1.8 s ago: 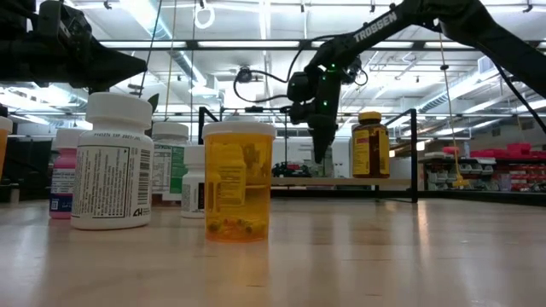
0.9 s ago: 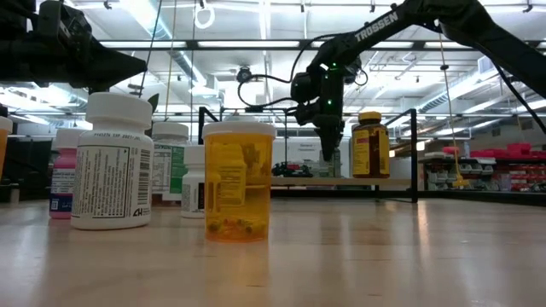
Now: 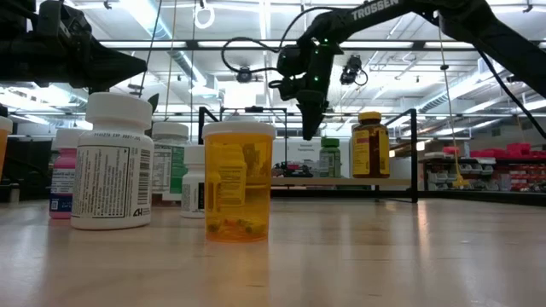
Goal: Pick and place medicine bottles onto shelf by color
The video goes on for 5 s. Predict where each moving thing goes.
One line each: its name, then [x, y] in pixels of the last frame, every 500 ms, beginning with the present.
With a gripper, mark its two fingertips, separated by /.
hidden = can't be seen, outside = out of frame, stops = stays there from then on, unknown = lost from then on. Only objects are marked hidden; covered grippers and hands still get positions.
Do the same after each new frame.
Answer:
robot's right gripper: [304, 137]/[307, 139] [289, 129]/[290, 133] [279, 121]/[279, 126] [272, 111]/[270, 120] [245, 96]/[244, 110] [206, 77]/[207, 92] [194, 91]/[194, 103] [203, 131]/[208, 136] [210, 143]/[217, 148] [219, 164]/[225, 167] [223, 160]/[227, 161]

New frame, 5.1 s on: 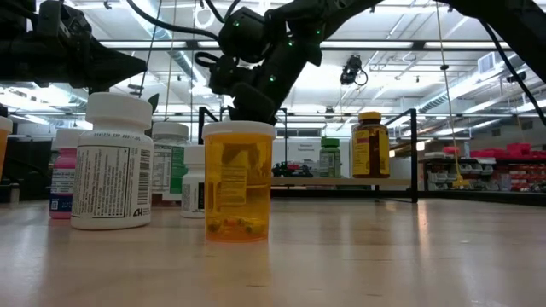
white bottle with light blue label: [229, 177] [242, 158] [255, 139] [270, 135] [284, 135] [308, 147] [321, 156] stops
robot's right gripper: [224, 160]/[227, 161] [228, 147]/[231, 149] [249, 119]/[251, 123] [262, 121]/[265, 125] [276, 120]/[279, 123] [300, 140]/[308, 138] [313, 147]/[321, 145] [314, 148]/[325, 144] [309, 139]/[320, 136] [295, 129]/[304, 122] [305, 143]/[311, 129]

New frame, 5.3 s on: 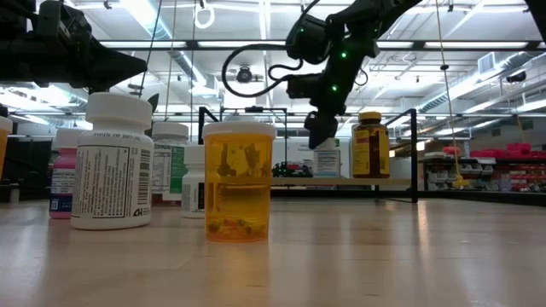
robot's left gripper: [147, 69]/[146, 67] [147, 69]/[146, 67] [147, 69]/[146, 67] [147, 69]/[146, 67] [147, 69]/[146, 67] [147, 69]/[146, 67] [147, 69]/[146, 67] [147, 67]/[146, 64] [153, 50]/[153, 49] [166, 71]/[166, 71] [189, 94]/[189, 91]
robot's right gripper: [311, 148]/[317, 132] [321, 150]/[326, 134] [296, 140]/[302, 128] [311, 146]/[310, 139] [270, 106]/[270, 105] [281, 57]/[280, 61] [325, 13]/[321, 22] [381, 10]/[370, 28] [419, 13]/[402, 34] [415, 53]/[405, 72] [415, 59]/[405, 77]

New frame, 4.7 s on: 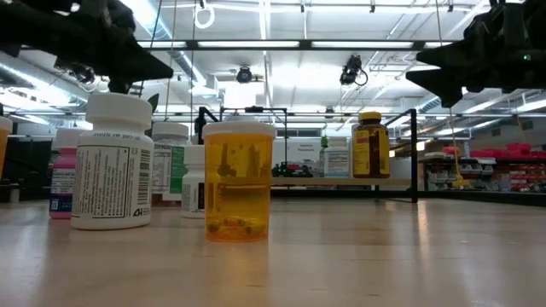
white-capped bottle with green label: [170, 164] [170, 164] [170, 164] [170, 164] [171, 164] [186, 161] [209, 156] [244, 149] [266, 130] [257, 142] [249, 148]
robot's left gripper: [175, 76]/[175, 76] [183, 104]/[186, 97] [137, 111]/[142, 95] [139, 150]/[141, 143] [167, 155]/[177, 145] [182, 150]/[190, 143] [197, 143]/[206, 133] [243, 142]/[253, 134] [263, 116]/[274, 107] [252, 137]/[264, 133] [241, 141]/[254, 138]

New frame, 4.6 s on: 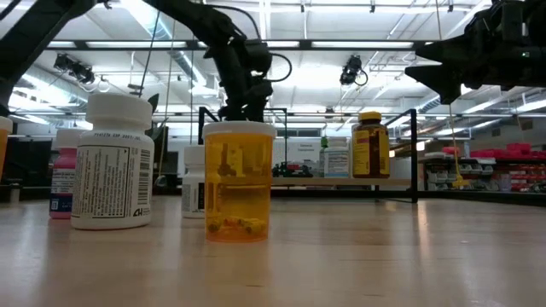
white-capped bottle with green label: [253, 146] [248, 148] [243, 150] [238, 152] [237, 153] [237, 153] [239, 153] stops
robot's left gripper: [250, 139]/[262, 136] [240, 141]/[253, 138] [245, 140]/[252, 139] [248, 140]/[248, 139] [243, 142]/[244, 141] [240, 139]/[241, 142] [259, 121]/[265, 124] [255, 130]/[258, 139] [261, 122]/[265, 131] [281, 81]/[275, 71] [225, 62]/[214, 53]

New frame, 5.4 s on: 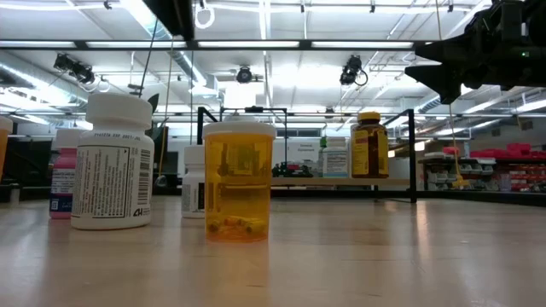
large white bottle with barcode: [113, 161] [113, 161] [113, 161] [113, 161] [113, 161] [113, 161] [115, 160] [117, 159] [133, 155] [172, 145] [203, 136]
robot's left gripper: [191, 42]/[181, 38] [158, 72]/[150, 72] [96, 44]/[83, 33] [54, 48]/[18, 24] [96, 86]/[64, 65] [107, 120]/[69, 103] [136, 139]/[102, 121] [133, 153]/[100, 141] [142, 139]/[119, 126] [169, 109]/[155, 100] [216, 123]/[209, 121]

